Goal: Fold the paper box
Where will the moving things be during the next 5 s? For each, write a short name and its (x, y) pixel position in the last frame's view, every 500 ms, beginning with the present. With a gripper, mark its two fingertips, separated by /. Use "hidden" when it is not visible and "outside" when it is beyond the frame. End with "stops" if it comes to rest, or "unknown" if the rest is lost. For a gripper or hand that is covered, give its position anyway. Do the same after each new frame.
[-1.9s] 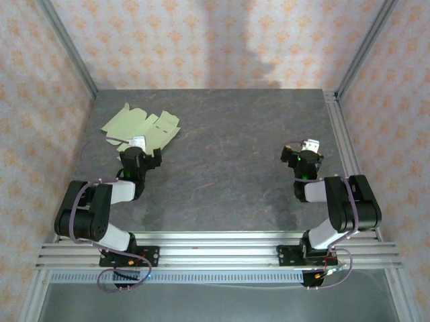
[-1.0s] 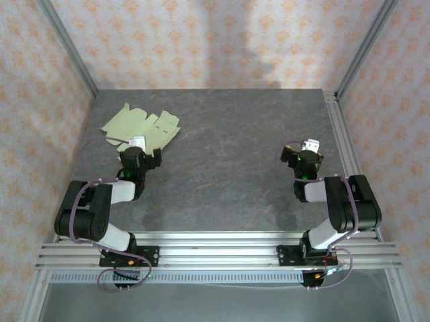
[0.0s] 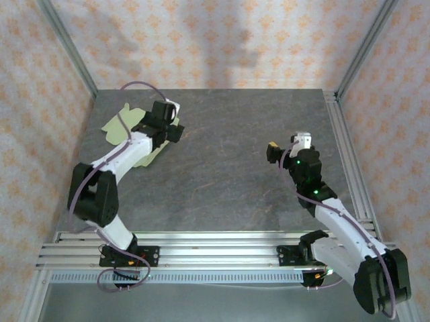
light green paper box blank: (140, 134) (140, 134) (140, 134) (140, 134) (141, 135) (149, 143) (169, 151) (190, 159) (202, 164) (202, 164) (224, 178)
robot's left gripper: (153, 119)/(175, 128) (157, 134)/(169, 146) (158, 143)/(165, 150) (160, 144)/(164, 148) (164, 149)/(164, 150) (181, 148)/(181, 148) (220, 160)/(221, 160) (204, 149)/(226, 147) (170, 156)/(194, 153) (169, 166)/(192, 162) (185, 173)/(206, 171)
robot's right gripper: (274, 143)/(299, 144) (267, 151)/(291, 150) (267, 156)/(291, 155) (269, 156)/(293, 155) (269, 156)/(293, 156) (268, 156)/(290, 160) (264, 159)/(285, 163) (257, 157)/(278, 161) (234, 165)/(248, 169) (233, 166)/(233, 166) (254, 170)/(254, 170)

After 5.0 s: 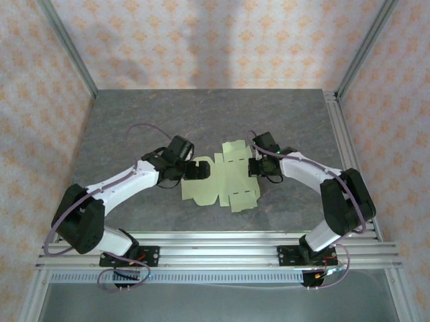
robot's left gripper: (185, 173)/(206, 171) (204, 177)/(214, 175) (208, 179)/(212, 178) (208, 179)/(212, 178) (208, 179)/(212, 178) (208, 179)/(213, 178) (208, 179)/(213, 178) (208, 179)/(213, 178) (208, 179)/(213, 178) (207, 178)/(211, 178) (202, 174)/(216, 172)
robot's right gripper: (254, 170)/(254, 170) (254, 164)/(267, 165) (255, 171)/(269, 172) (256, 172)/(260, 172) (255, 172)/(256, 172) (252, 173)/(253, 173) (249, 172)/(251, 172) (247, 171)/(260, 170) (253, 172)/(253, 172) (249, 168)/(249, 168) (247, 171)/(248, 171)

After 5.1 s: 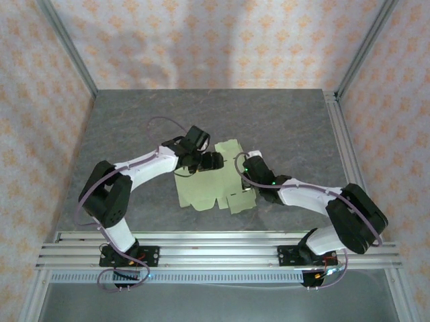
robot's left gripper: (204, 167)/(220, 165) (220, 136)/(238, 132) (233, 133)/(249, 130) (232, 138)/(248, 136) (229, 151)/(240, 150) (235, 153)/(243, 152) (239, 153)/(241, 153) (238, 154)/(243, 153) (219, 142)/(237, 138) (194, 142)/(214, 139) (201, 150)/(219, 147)

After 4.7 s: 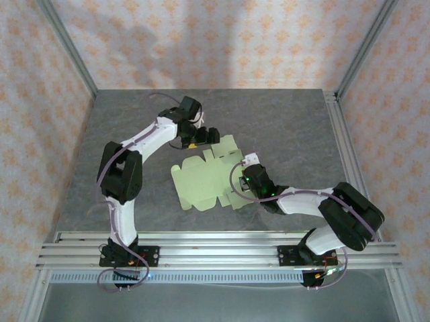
light green paper box blank: (213, 176) (213, 176) (213, 177) (215, 178) (217, 178) (218, 177) (218, 177) (219, 177) (220, 178) (221, 177) (225, 174)
robot's left gripper: (197, 145)/(216, 142) (206, 150)/(222, 146) (209, 154)/(225, 149) (212, 160)/(228, 157) (211, 160)/(227, 157) (187, 151)/(208, 149) (182, 166)/(203, 163) (183, 165)/(204, 162) (183, 165)/(204, 162) (181, 165)/(202, 161) (176, 160)/(197, 154)
robot's right gripper: (247, 169)/(247, 169) (247, 170)/(247, 170) (247, 171)/(247, 171) (247, 171)/(247, 171) (248, 172)/(248, 171) (246, 170)/(259, 169) (247, 173)/(255, 172) (249, 175)/(253, 175) (250, 175)/(250, 175) (248, 174)/(249, 174) (253, 160)/(253, 160)

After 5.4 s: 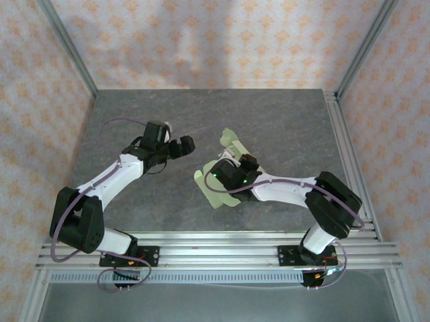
robot's left gripper: (171, 153)/(191, 145) (176, 134)/(195, 126) (185, 133)/(203, 125) (196, 131)/(211, 125) (201, 134)/(215, 129) (202, 146)/(214, 141) (199, 144)/(213, 139) (192, 141)/(208, 136) (180, 134)/(196, 127) (186, 130)/(202, 125) (199, 137)/(213, 135)
robot's right gripper: (251, 156)/(251, 156) (244, 156)/(244, 156) (245, 158)/(245, 158) (244, 158)/(244, 157) (242, 156)/(242, 156) (240, 156)/(240, 156) (241, 159)/(241, 159) (244, 159)/(244, 159) (244, 157)/(244, 157) (240, 156)/(240, 156) (238, 155)/(238, 155)

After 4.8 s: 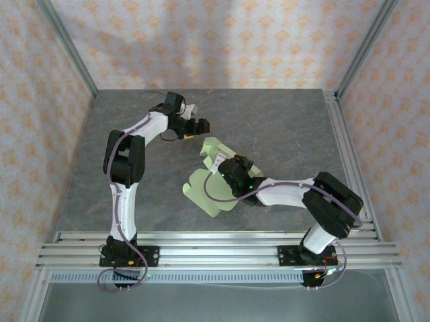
robot's left gripper: (194, 135)/(209, 131) (196, 146)/(210, 142) (189, 139)/(204, 136) (189, 141)/(204, 138) (194, 147)/(207, 146) (193, 149)/(206, 149) (194, 153)/(207, 153) (194, 153)/(206, 155) (198, 150)/(209, 153) (202, 153)/(211, 157) (204, 154)/(212, 157)

